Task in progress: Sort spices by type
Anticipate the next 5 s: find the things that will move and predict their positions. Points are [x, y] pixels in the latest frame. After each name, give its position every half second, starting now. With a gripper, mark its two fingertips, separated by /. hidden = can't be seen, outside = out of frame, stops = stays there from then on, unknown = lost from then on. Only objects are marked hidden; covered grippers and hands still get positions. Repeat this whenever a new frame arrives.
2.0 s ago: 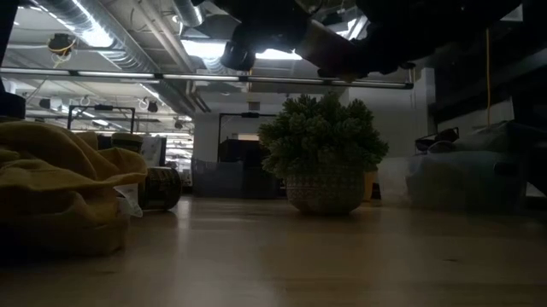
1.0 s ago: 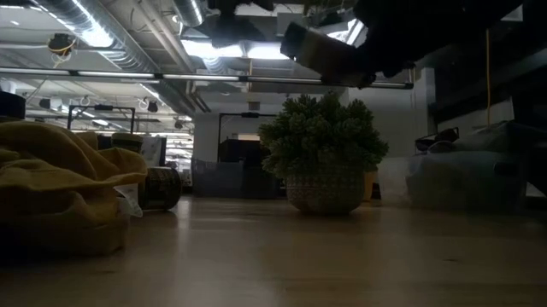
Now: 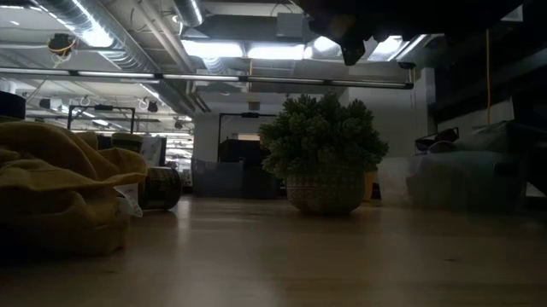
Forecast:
spice jar with tan contents and gold lid: [321, 7] [321, 6] [321, 6] [321, 6] [323, 13] [324, 15] [315, 12] [226, 10] [113, 19] hidden hidden
robot's left gripper: outside outside [273, 23]/[279, 3] [287, 13]/outside outside [301, 6]/outside [303, 6]/outside [239, 8]/outside outside outside outside
robot's right gripper: outside/[310, 20] [321, 1]/[311, 21] [323, 0]/[313, 21] [324, 1]/[313, 22] [325, 10]/[315, 30] [326, 14]/[315, 33] [328, 15]/[316, 36] [330, 7]/[313, 40] [331, 8]/[313, 41] [333, 14]/[315, 47] [333, 14]/[315, 47]

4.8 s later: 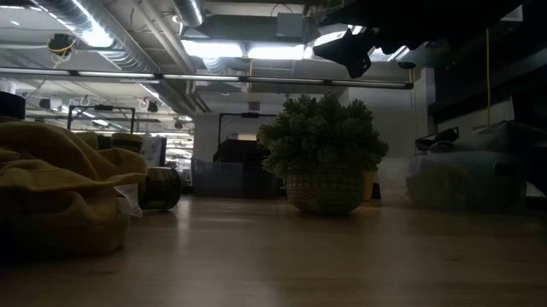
mustard yellow cloth: [58, 189] [58, 189] [65, 190] stops
robot's left gripper: outside outside outside outside outside outside outside outside outside [84, 62]/[104, 39] [166, 47]/[186, 19]
robot's right gripper: [333, 14]/[315, 47] [333, 14]/[315, 47] [333, 14]/[315, 47] [334, 18]/[316, 50] [334, 18]/[316, 50] [335, 19]/[316, 51] [335, 19]/[317, 51] [337, 25]/[318, 56] [337, 25]/[318, 55] [332, 14]/[313, 43] [333, 18]/[314, 47]

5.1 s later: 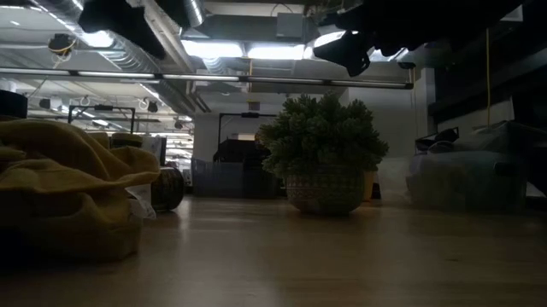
robot's left gripper: [169, 56]/[191, 30] [183, 101]/[203, 91] [185, 147]/[189, 147] [182, 149]/[182, 149] [168, 158]/[168, 158] [172, 173]/[172, 173] [152, 166]/[152, 166] [125, 150]/[118, 141] [121, 151]/[78, 147] [122, 169]/[76, 168] [127, 182]/[82, 183]
robot's right gripper: [334, 20]/[315, 48] [336, 26]/[317, 54] [334, 40]/[318, 65] [337, 48]/[321, 71] [337, 48]/[321, 72] [336, 49]/[322, 69] [335, 51]/[323, 68] [335, 51]/[323, 68] [337, 55]/[325, 72] stops

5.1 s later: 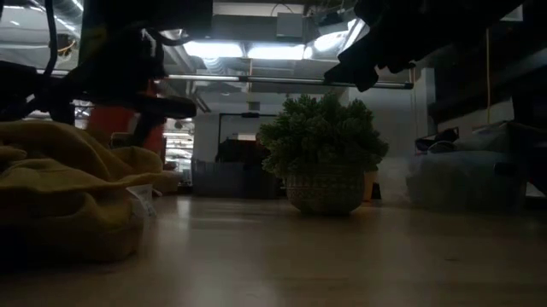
dark spice jar with gold lid: hidden hidden [182, 188] [191, 188] [197, 189] [198, 179] [187, 155] [192, 109] [220, 72] [258, 38] [272, 20]
robot's left gripper: [128, 184]/[83, 184] [138, 185]/[100, 186] [163, 185]/[142, 187] [183, 192]/[171, 194] [180, 200]/[172, 200] [192, 186]/[188, 184] [174, 166]/[169, 162] [181, 115]/[181, 102] [207, 83]/[208, 63] [246, 55]/[248, 31] [271, 33]/[273, 12]
robot's right gripper: [337, 57]/[326, 73] [337, 57]/[326, 73] [337, 57]/[326, 73] [337, 57]/[326, 73] [337, 55]/[325, 72] [337, 55]/[325, 72] [336, 54]/[325, 71] [331, 53]/[321, 69] [326, 44]/[316, 65] [303, 22]/[292, 53] outside/[289, 33]

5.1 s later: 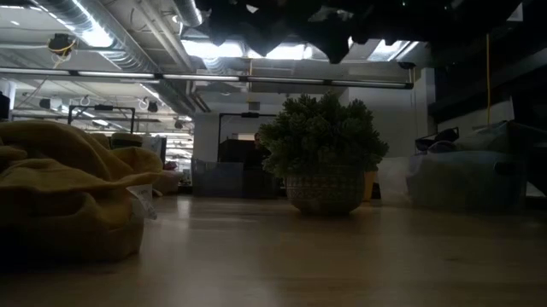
dark spice jar with gold lid: [275, 17] [285, 10] [285, 9] [289, 14] [289, 17] [291, 37] [300, 58] [296, 53] [297, 54] [297, 57] [297, 61]
robot's left gripper: [273, 31]/[276, 10] [282, 19]/outside [282, 18]/outside [289, 41]/[296, 20] [293, 48]/[298, 31] [292, 50]/[300, 26] [292, 48]/[300, 24] [302, 42]/[311, 17] [303, 41]/[312, 15] [308, 49]/[316, 31] [308, 48]/[315, 33]
robot's right gripper: outside/[288, 24] outside/[289, 6] outside outside/[290, 0] outside/[290, 6] [298, 9]/[291, 30] [304, 40]/[297, 59] [299, 30]/[292, 49] [299, 31]/[293, 51] [300, 36]/[294, 55] [301, 37]/[294, 58]

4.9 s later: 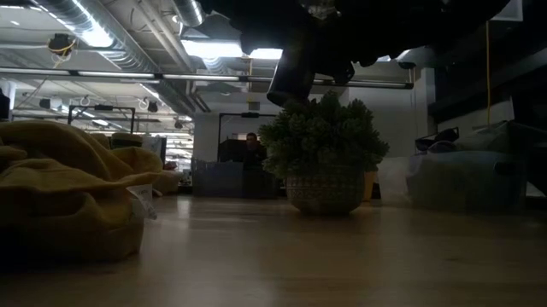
dark spice jar with gold lid: [297, 61] [293, 55] [232, 33] [132, 63] [115, 111] [105, 141] [103, 150] [101, 159] [100, 163] stops
robot's left gripper: [308, 49]/[315, 35] [306, 39]/[312, 25] [244, 18]/[249, 3] [146, 58]/[152, 49] [121, 100]/[133, 101] [124, 118]/[138, 118] [116, 118]/[131, 115] [106, 136]/[121, 133] [106, 141]/[123, 137] [98, 153]/[116, 148] [97, 144]/[110, 139]
robot's right gripper: [301, 38]/[294, 57] [303, 34]/[294, 61] [307, 38]/[298, 65] stops

